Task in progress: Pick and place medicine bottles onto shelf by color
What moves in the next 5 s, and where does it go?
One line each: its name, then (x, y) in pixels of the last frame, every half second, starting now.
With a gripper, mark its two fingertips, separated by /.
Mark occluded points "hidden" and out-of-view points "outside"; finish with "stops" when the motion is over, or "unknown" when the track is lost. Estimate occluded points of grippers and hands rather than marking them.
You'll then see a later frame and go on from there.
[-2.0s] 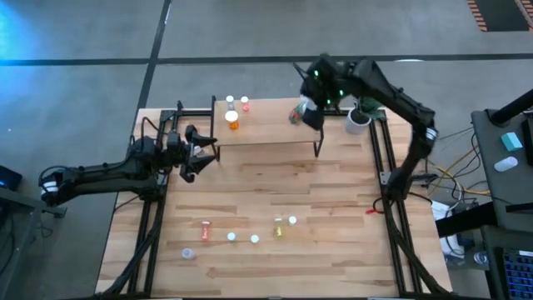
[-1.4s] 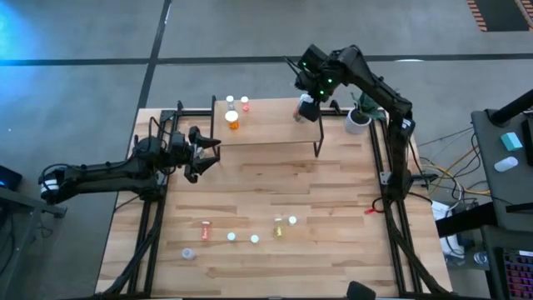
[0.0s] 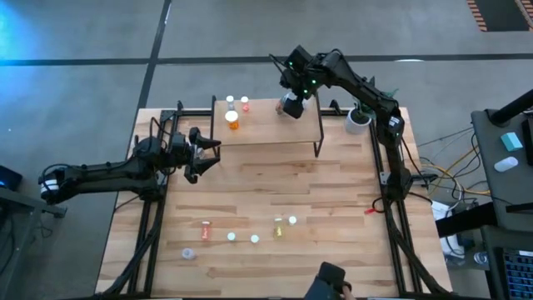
robot's left gripper: (221, 143)/(220, 157) (223, 145)/(221, 159) (223, 145)/(221, 159) (223, 147)/(222, 161) (224, 148)/(222, 163) (224, 150)/(222, 164) (224, 150)/(221, 165) (218, 145)/(216, 160) (203, 129)/(213, 140) (183, 134)/(196, 141) (185, 139)/(199, 145)
robot's right gripper: (288, 108)/(293, 96) (287, 106)/(294, 92) (285, 104)/(292, 90) (285, 100)/(290, 90) (281, 95)/(286, 86) (276, 97)/(282, 88) (276, 98)/(283, 87) (280, 91)/(289, 76) (288, 99)/(294, 81) (295, 123)/(299, 102) (299, 141)/(302, 121)

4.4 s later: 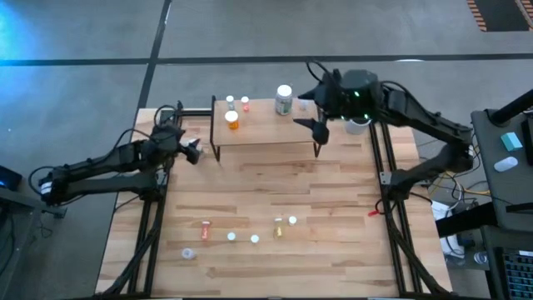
white medicine bottle: (197, 152) (197, 151) (197, 150) (197, 147) (194, 141) (192, 134) (199, 129) (212, 117) (236, 104) (254, 95) (261, 91)
robot's left gripper: (186, 131)/(198, 139) (186, 140)/(199, 145) (190, 144)/(203, 148) (194, 143)/(202, 146) (189, 138)/(198, 141) (182, 130)/(190, 133) (198, 123)/(204, 128) (206, 109)/(213, 116) (235, 97)/(241, 106) (256, 82)/(262, 89) (257, 83)/(265, 89)
robot's right gripper: (294, 120)/(298, 99) (297, 140)/(300, 120) (300, 142)/(304, 122) stops

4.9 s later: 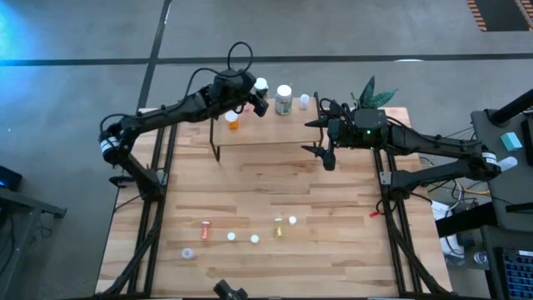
white medicine bottle: (261, 90) (259, 93) (259, 97) (260, 96) (263, 96) (263, 101) stops
robot's left gripper: (258, 82)/(265, 89) (256, 86)/(263, 91) (256, 89)/(263, 95) (258, 87)/(265, 93) (262, 88)/(268, 94) (260, 93)/(266, 99) (260, 94)/(266, 100) (259, 93)/(268, 101) (258, 90)/(266, 98) (253, 87)/(261, 96) (244, 107)/(249, 119)
robot's right gripper: (302, 146)/(305, 126) (302, 146)/(305, 126) (301, 144)/(304, 124) (301, 144)/(304, 124) (301, 144)/(304, 124) (301, 144)/(304, 125) (301, 144)/(304, 125) (301, 144)/(304, 124) (301, 144)/(304, 124) (301, 143)/(304, 124) (301, 157)/(302, 136)

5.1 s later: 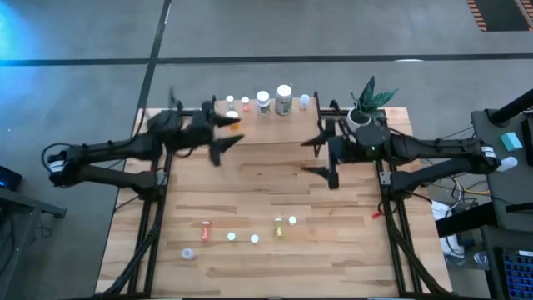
small yellow white-capped bottle: (292, 221) (292, 221) (292, 221) (292, 221) (292, 221) (292, 220) (292, 218) (289, 217) (287, 216) (286, 195) (294, 153)
robot's left gripper: (240, 118)/(243, 131) (223, 149)/(223, 162) (227, 153)/(227, 166) stops
robot's right gripper: (301, 166)/(301, 145) (300, 193)/(299, 173) (302, 208)/(301, 191) (293, 225)/(292, 208) (291, 229)/(290, 213) (291, 225)/(290, 216) (290, 223)/(290, 217) (288, 222)/(288, 217) (286, 221)/(286, 216) (283, 199)/(283, 194) (290, 158)/(292, 152)

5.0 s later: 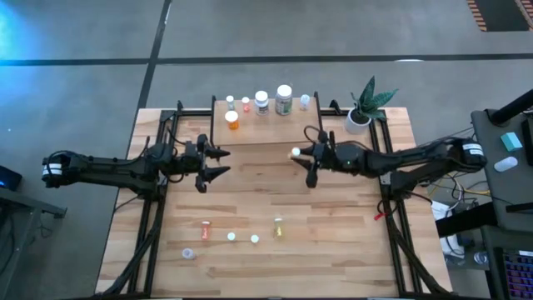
small yellow white-capped bottle: (294, 153) (295, 132) (298, 120) (299, 119) (297, 120) (298, 116) (299, 112) stops
robot's right gripper: (290, 158)/(292, 152) (289, 130)/(291, 126) (297, 121)/(300, 118) (294, 122)/(299, 118) (295, 119)/(299, 116) (296, 115)/(301, 112) (297, 114)/(302, 112) (295, 115)/(301, 112) (292, 119)/(301, 113) (293, 124)/(305, 117) (297, 125)/(308, 117)

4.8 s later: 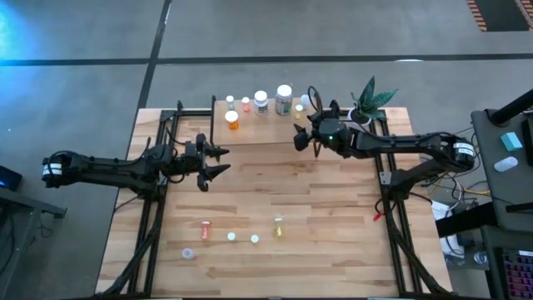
robot's left gripper: (229, 151)/(230, 164) (229, 151)/(229, 164) (228, 156)/(227, 169) (228, 156)/(226, 169) (229, 158)/(227, 171) (226, 163)/(225, 176) (217, 159)/(217, 172) (217, 159)/(218, 171) (221, 162)/(220, 173) (215, 170)/(215, 180) (219, 185)/(219, 196)
robot's right gripper: (294, 124)/(306, 117) (299, 132)/(309, 122) (295, 149)/(303, 137) (290, 163)/(294, 150) (290, 167)/(294, 154) (290, 168)/(293, 155) (288, 167)/(291, 153) (287, 169)/(290, 155) (287, 172)/(289, 159) (287, 180)/(287, 166) (285, 183)/(285, 169)

